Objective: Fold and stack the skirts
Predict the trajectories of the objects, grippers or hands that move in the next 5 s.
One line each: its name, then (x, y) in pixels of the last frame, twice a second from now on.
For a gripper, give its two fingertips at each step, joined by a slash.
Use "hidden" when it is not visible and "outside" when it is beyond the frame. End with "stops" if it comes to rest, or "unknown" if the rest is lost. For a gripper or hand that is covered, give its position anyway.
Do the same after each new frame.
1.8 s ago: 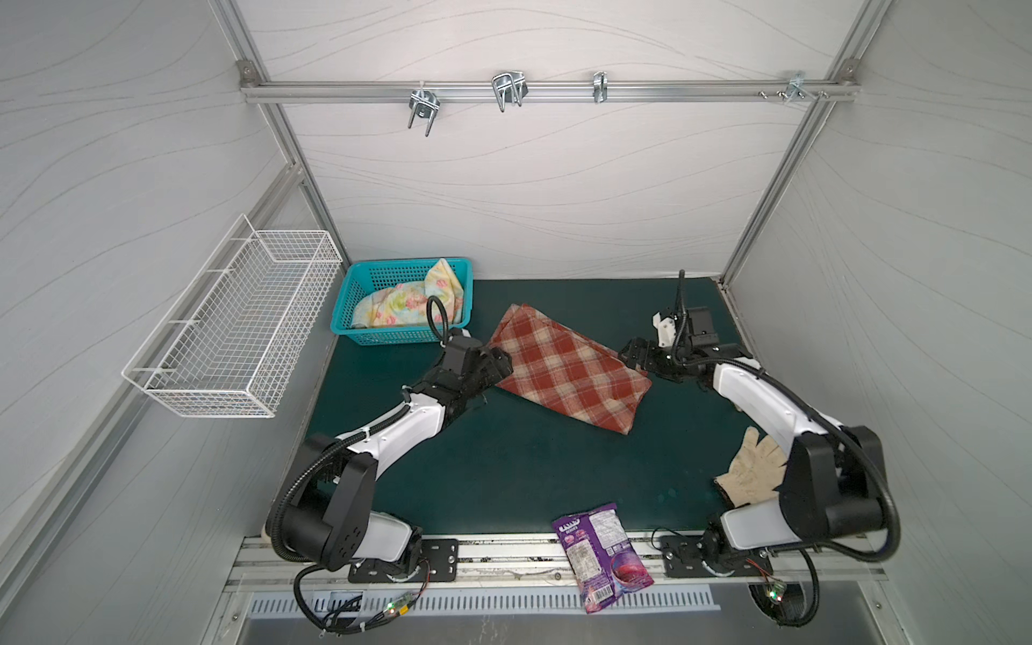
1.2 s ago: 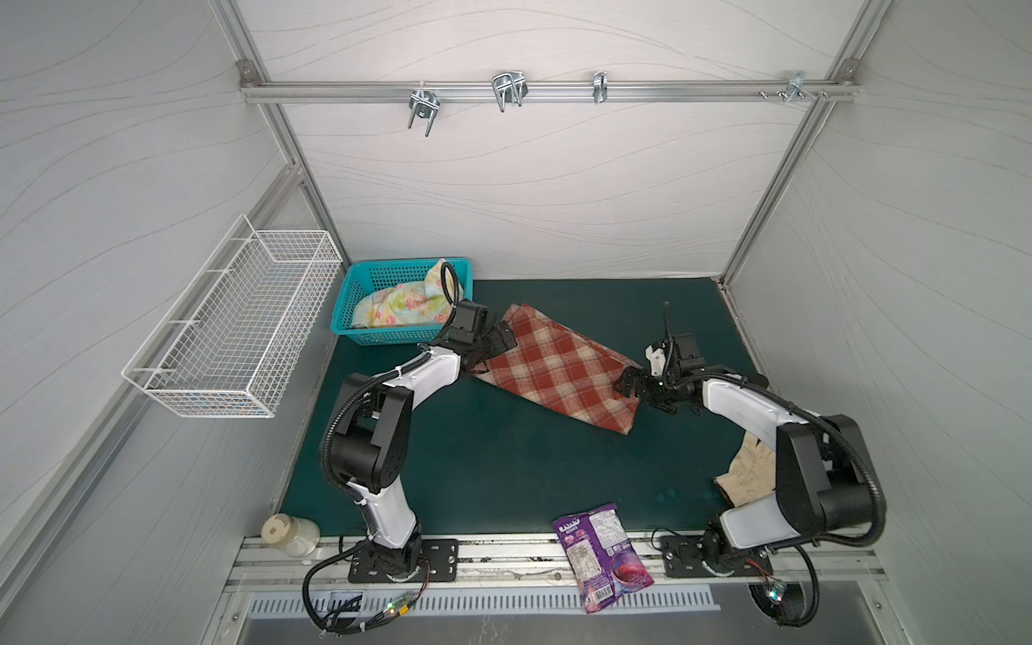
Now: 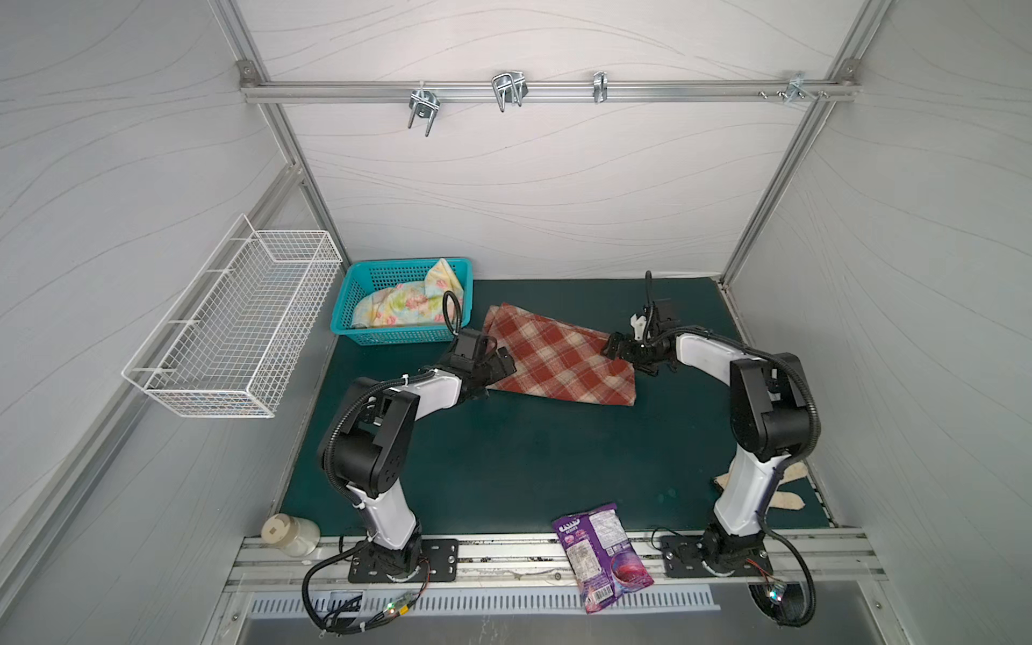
red plaid skirt: (556, 356) (556, 356) (556, 356) (556, 358) (553, 375) (548, 387) (548, 387) (545, 387) (547, 388) (569, 383) (583, 376)
left gripper: (508, 350)/(516, 369) (510, 376)/(516, 393) (521, 329)/(526, 350) (522, 347)/(529, 367) (514, 380)/(520, 399) (508, 395)/(514, 414) (500, 386)/(505, 406) (491, 383)/(496, 403) (490, 381)/(495, 402) (507, 377)/(511, 398) (534, 374)/(537, 396)
right gripper: (609, 337)/(603, 353) (613, 348)/(605, 364) (608, 360)/(600, 376) (602, 374)/(593, 390) (609, 384)/(601, 399) (619, 375)/(612, 390) (622, 362)/(615, 378) (619, 367)/(614, 380) (625, 372)/(622, 381) (637, 359)/(635, 367) (623, 343)/(622, 350)

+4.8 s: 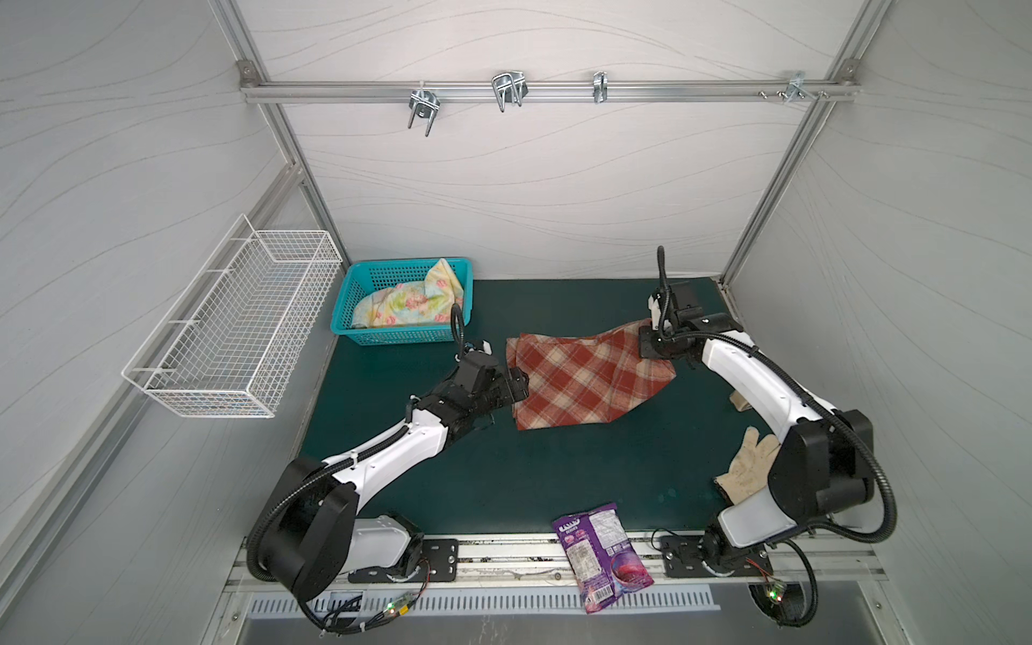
red plaid skirt: (587, 376) (579, 377) (559, 378) (544, 379) (540, 380) stops
left gripper: (524, 372)/(527, 395) (546, 375)/(549, 396) (555, 381)/(557, 401) (556, 385)/(558, 403) (555, 388)/(555, 408) (548, 401)/(547, 420) (545, 406)/(544, 425) (539, 413)/(538, 432) (527, 418)/(527, 439) (519, 420)/(519, 444) (518, 413)/(518, 437)
right gripper: (643, 343)/(642, 352) (600, 342)/(600, 349) (563, 345)/(565, 350) (541, 351)/(544, 356) (531, 359)/(536, 364) (527, 362)/(533, 368) (505, 351)/(505, 365) (499, 313)/(493, 332) (542, 328)/(534, 347) (544, 348)/(536, 367) (533, 367)/(525, 384)

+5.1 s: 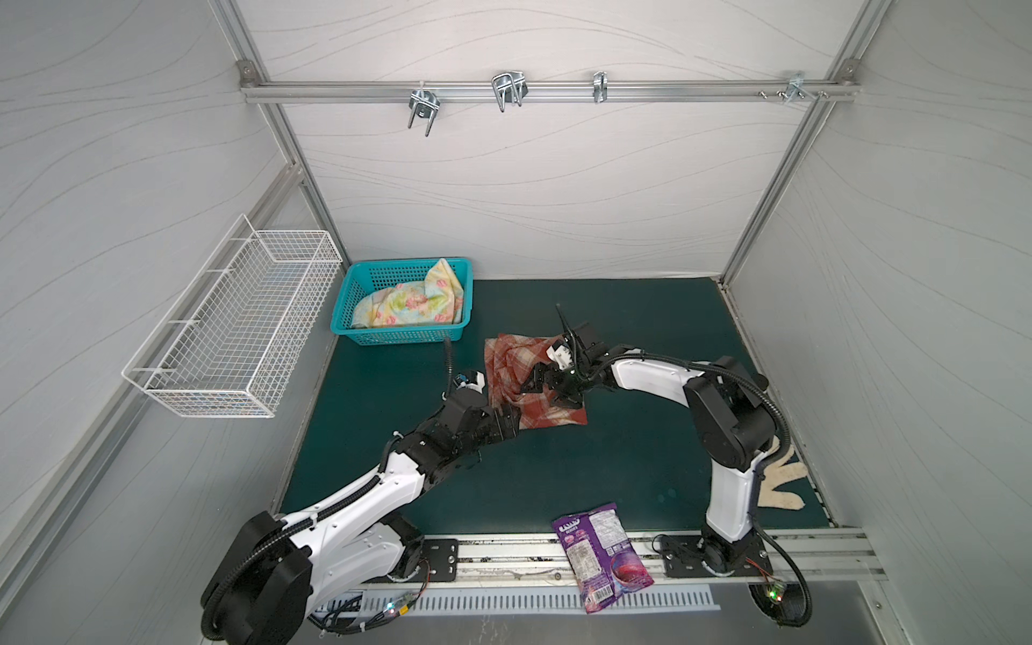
left gripper: (518, 410)/(518, 434) (538, 383)/(538, 407) (544, 374)/(545, 397) (528, 381)/(531, 401) (513, 389)/(516, 409) (504, 386)/(506, 405) (501, 372)/(504, 391) (499, 362)/(502, 382) (503, 364)/(509, 383) (515, 362)/(522, 380) (521, 359)/(527, 377)
right gripper: (531, 372)/(522, 389) (550, 321)/(538, 337) (556, 310)/(545, 327) (553, 315)/(543, 331) (549, 322)/(539, 336) (556, 335)/(547, 349) (560, 364)/(550, 378) (555, 363)/(546, 378) (551, 338)/(545, 354) (558, 360)/(551, 374) (558, 375)/(550, 390)

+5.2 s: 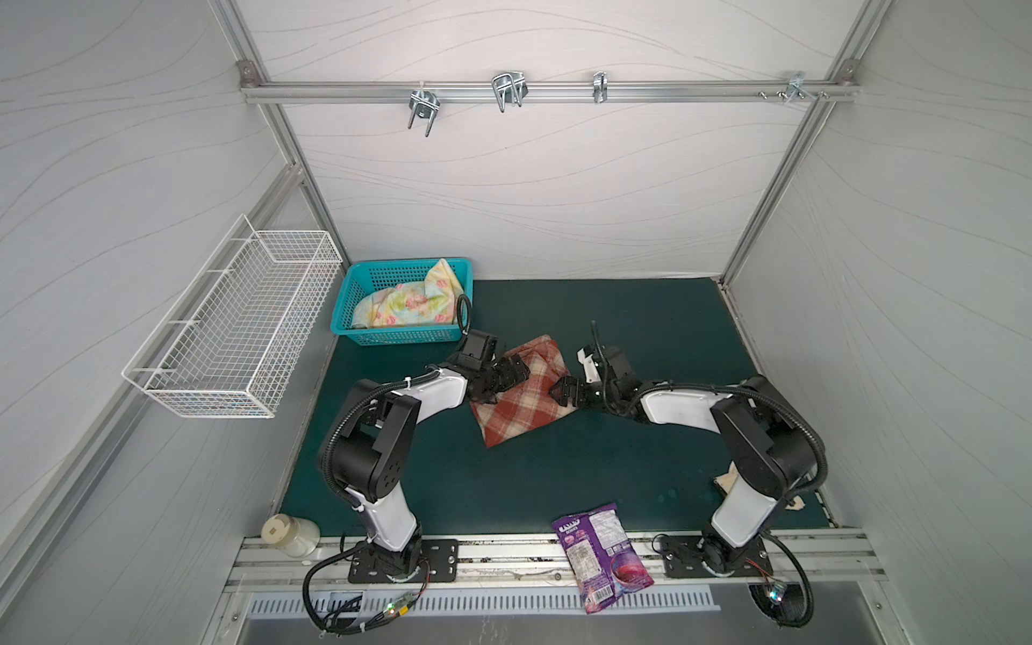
red plaid skirt: (522, 392) (517, 394) (514, 395) (514, 395) (513, 396) (510, 396) (509, 395) (507, 396) (507, 396) (525, 384) (559, 362)
left gripper: (522, 358)/(529, 376) (518, 351)/(523, 372) (511, 363)/(516, 383) (503, 389)/(509, 407) (500, 393)/(506, 411) (492, 370)/(499, 385) (485, 347)/(493, 360) (481, 351)/(489, 365) (472, 361)/(481, 377) (469, 369)/(477, 388) (470, 376)/(477, 395)
right gripper: (558, 381)/(550, 395) (545, 367)/(540, 384) (531, 358)/(527, 375) (527, 356)/(520, 372) (534, 350)/(527, 366) (549, 360)/(540, 376) (557, 380)/(549, 396) (551, 384)/(545, 398) (547, 385)/(544, 395) (559, 369)/(559, 377) (584, 342)/(586, 349)

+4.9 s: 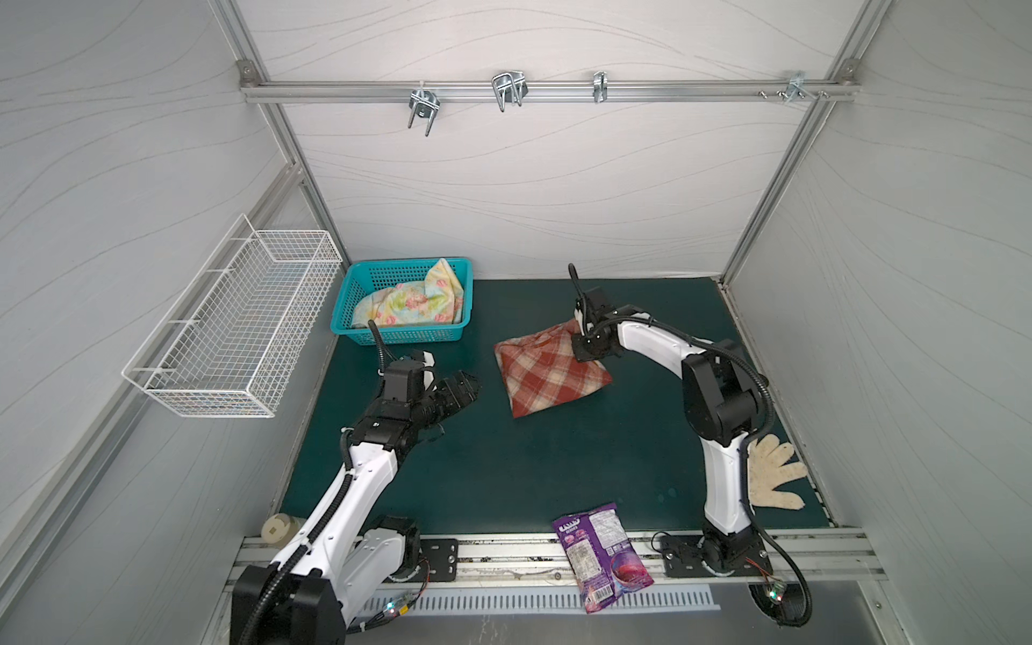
red plaid skirt: (550, 368) (593, 337) (635, 321) (657, 322) (668, 322) stops
left gripper: (469, 376)/(477, 395) (471, 376)/(477, 395) (471, 376)/(477, 395) (479, 375)/(485, 396) (482, 352)/(490, 375) (474, 306)/(483, 331) (460, 295)/(469, 313) (447, 285)/(456, 298) (438, 281)/(447, 295) (436, 296)/(444, 310) (431, 274)/(439, 293)
right gripper: (577, 348)/(579, 355) (611, 319)/(614, 324) (648, 305)/(651, 310) (668, 302)/(671, 311) (661, 288)/(662, 304) (620, 280)/(618, 300) (599, 315)/(601, 335) (581, 344)/(586, 365) (575, 354)/(581, 375) (571, 362)/(579, 383) (567, 365)/(576, 387)

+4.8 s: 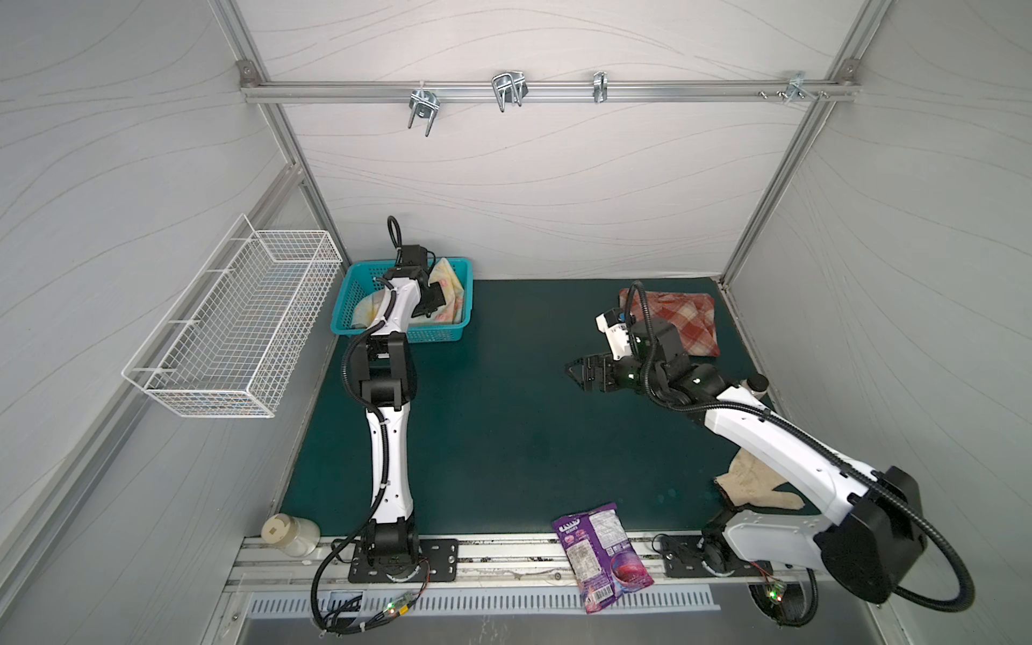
pastel floral skirt: (413, 300) (413, 300) (413, 300) (414, 300) (414, 302) (417, 301) (422, 299) (444, 304) (488, 351) (507, 363) (539, 382)
left gripper: (435, 289)/(442, 305) (424, 253)/(435, 274) (450, 269)/(460, 287) (460, 292)/(466, 306) (461, 303)/(466, 314) (448, 286)/(452, 294) (449, 269)/(452, 276) (476, 263)/(479, 269) (528, 311)/(529, 317) (581, 364)/(579, 370) (634, 396)/(631, 400)
right gripper: (568, 366)/(576, 387) (566, 364)/(576, 387) (558, 368)/(566, 389) (552, 371)/(561, 392) (552, 371)/(561, 392) (552, 370)/(562, 391) (553, 369)/(563, 390) (556, 367)/(566, 389) (578, 357)/(584, 380) (620, 341)/(620, 362) (654, 328)/(650, 350)

